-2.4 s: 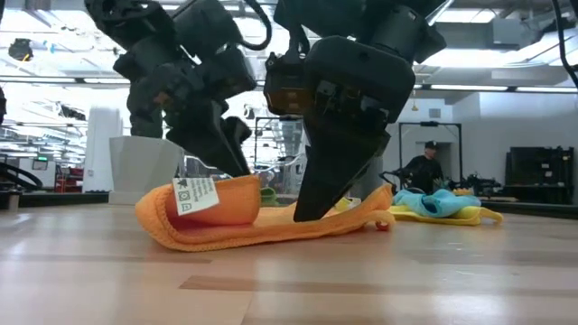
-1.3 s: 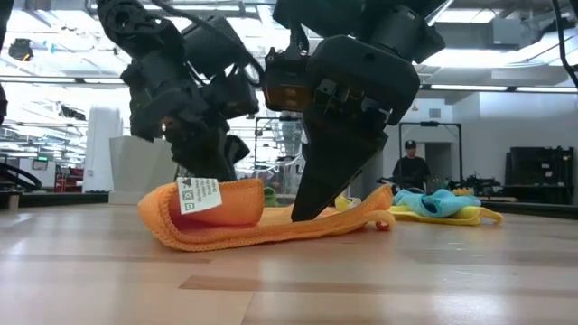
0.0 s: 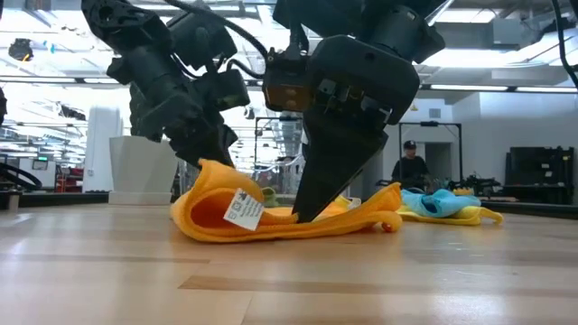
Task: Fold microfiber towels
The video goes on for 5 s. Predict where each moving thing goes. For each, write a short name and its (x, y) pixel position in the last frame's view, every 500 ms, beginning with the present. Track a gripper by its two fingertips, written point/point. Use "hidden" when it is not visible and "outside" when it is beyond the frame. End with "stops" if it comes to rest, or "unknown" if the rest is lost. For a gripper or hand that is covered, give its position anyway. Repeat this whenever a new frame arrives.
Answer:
orange microfiber towel: (275, 211) (276, 211) (276, 211) (276, 211) (284, 209) (285, 209) stops
robot's left gripper: (239, 188)/(239, 188) (244, 186)/(241, 186) (238, 148)/(237, 145) (248, 182)/(245, 181) (246, 216)/(245, 216) (248, 215)/(248, 215) (247, 215)/(247, 215) (248, 215)/(248, 215) (248, 215)/(247, 215) (257, 164)/(257, 164) (249, 217)/(248, 217)
robot's right gripper: (300, 223)/(300, 227) (295, 188)/(298, 197) (237, 143)/(245, 158) (263, 151)/(269, 165) (240, 141)/(248, 153) (219, 144)/(228, 153) (298, 183)/(300, 187) (229, 108)/(238, 119) (291, 221)/(295, 219) (287, 209)/(292, 208) (224, 154)/(233, 161)

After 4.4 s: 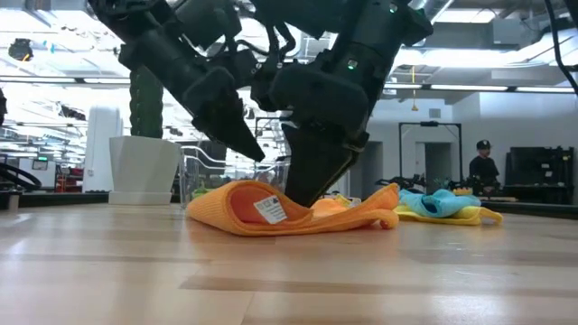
orange microfiber towel: (284, 211) (285, 213) (286, 214) (286, 216) (287, 217) (299, 216) (301, 216) (302, 217) (299, 218) (294, 218) (288, 218)
robot's left gripper: (262, 159)/(262, 158) (251, 206)/(250, 206) (252, 217)/(251, 217) (245, 194)/(245, 194) (248, 208)/(248, 208) (249, 226)/(249, 226) (250, 226)/(250, 227) (250, 226)/(250, 227) (251, 220)/(252, 220) (252, 168)/(253, 167) (223, 220)/(222, 220)
robot's right gripper: (288, 219)/(293, 218) (220, 126)/(229, 136) (245, 237)/(254, 238) (241, 175)/(251, 180) (270, 218)/(278, 215) (226, 123)/(235, 129) (223, 232)/(229, 231) (241, 154)/(242, 154) (281, 204)/(282, 204) (258, 144)/(260, 145) (259, 221)/(261, 221)

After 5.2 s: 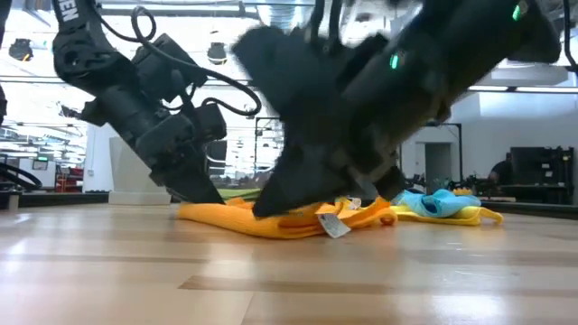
orange microfiber towel: (285, 218) (274, 218) (262, 218) (256, 218) (262, 218) (260, 218) (255, 219) (250, 219) (255, 219) (259, 219) (262, 219)
robot's left gripper: (212, 230)/(211, 230) (192, 219)/(194, 217) (175, 204)/(177, 200) (189, 180)/(190, 177) (181, 202)/(182, 200) (178, 233)/(179, 232) (169, 163)/(170, 159) (205, 181)/(206, 177) (188, 227)/(188, 225) (186, 228)/(187, 225) (215, 90)/(216, 86)
robot's right gripper: (258, 215)/(260, 215) (283, 111)/(285, 114) (292, 168)/(293, 170) (312, 220)/(314, 220) (280, 134)/(282, 136) (285, 222)/(287, 223) (278, 197)/(280, 198) (242, 188)/(244, 191) (251, 184)/(253, 186) (283, 223)/(286, 224) (317, 103)/(322, 107)

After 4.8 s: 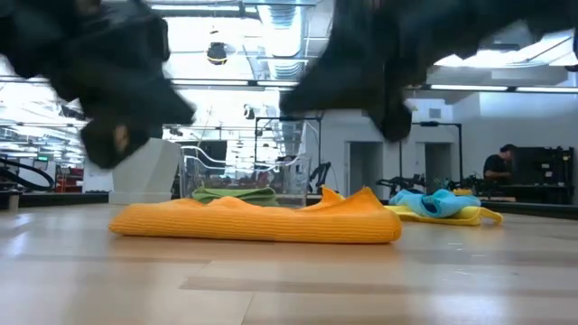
orange microfiber towel: (262, 219) (262, 219) (262, 219) (254, 220) (258, 220) (261, 220) (261, 220) (262, 220) (267, 219) (273, 218) (276, 206)
robot's left gripper: (196, 122)/(196, 116) (236, 132)/(236, 131) (232, 219)/(232, 219) (231, 223)/(231, 223) (231, 222)/(231, 222) (229, 156)/(229, 156) (226, 173)/(229, 170) (221, 215)/(229, 207) (219, 225)/(228, 221) (228, 221)/(228, 221) (236, 164)/(236, 164)
robot's right gripper: (277, 118)/(279, 121) (313, 142)/(318, 145) (321, 226)/(327, 226) (325, 178)/(329, 179) (355, 216)/(358, 217) (367, 179)/(373, 182) (361, 191)/(382, 204) (341, 206)/(362, 215) (353, 218)/(374, 223) (366, 222)/(368, 222) (347, 176)/(347, 176)

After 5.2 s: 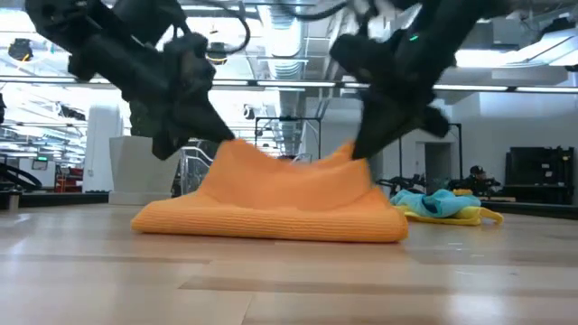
orange microfiber towel: (277, 201) (284, 187) (283, 190) (295, 196) (291, 197) (288, 198) (284, 202) (280, 210) (277, 218) (277, 221) (279, 222)
robot's left gripper: (232, 140)/(232, 140) (194, 135)/(194, 135) (180, 128)/(180, 128) (166, 168)/(166, 168) (165, 166)/(165, 166) (159, 140)/(159, 140) (154, 137)/(154, 137) (143, 133)/(134, 109) (178, 149)/(175, 117) (175, 216)/(172, 203) (178, 217)/(178, 210)
robot's right gripper: (354, 161)/(354, 161) (370, 142)/(371, 142) (378, 159)/(379, 160) (392, 162)/(393, 164) (414, 162)/(410, 165) (445, 160)/(431, 167) (344, 106)/(347, 120) (387, 177)/(384, 185) (415, 162)/(410, 173) (383, 203)/(386, 212) (371, 114)/(375, 129)

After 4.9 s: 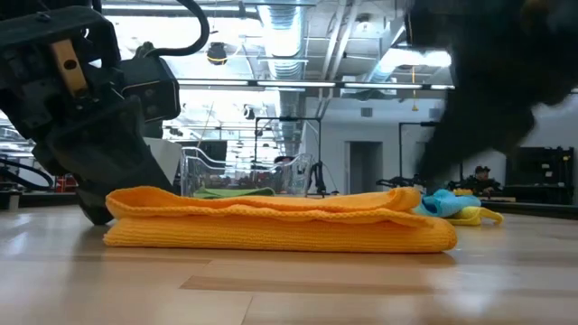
orange microfiber towel: (278, 222) (280, 223) (279, 225) (282, 225) (289, 227) (291, 231) (292, 232) (296, 231) (300, 230) (337, 231) (362, 231)
robot's left gripper: (176, 218)/(176, 211) (175, 217)/(174, 209) (197, 121)/(197, 114) (174, 236)/(174, 236) (152, 257)/(152, 257) (170, 244)/(170, 244) (157, 179)/(158, 169) (118, 222)/(162, 180) (145, 246)/(201, 198) (195, 270)/(236, 234) (224, 241)/(227, 236)
robot's right gripper: (423, 175)/(423, 183) (344, 240)/(351, 243) (361, 268)/(368, 269) (359, 269)/(366, 270) (388, 261)/(393, 263) (300, 159)/(311, 167) (316, 234)/(328, 239) (295, 125)/(307, 142) (318, 27)/(327, 50) (367, 46)/(374, 67) (411, 52)/(413, 72)

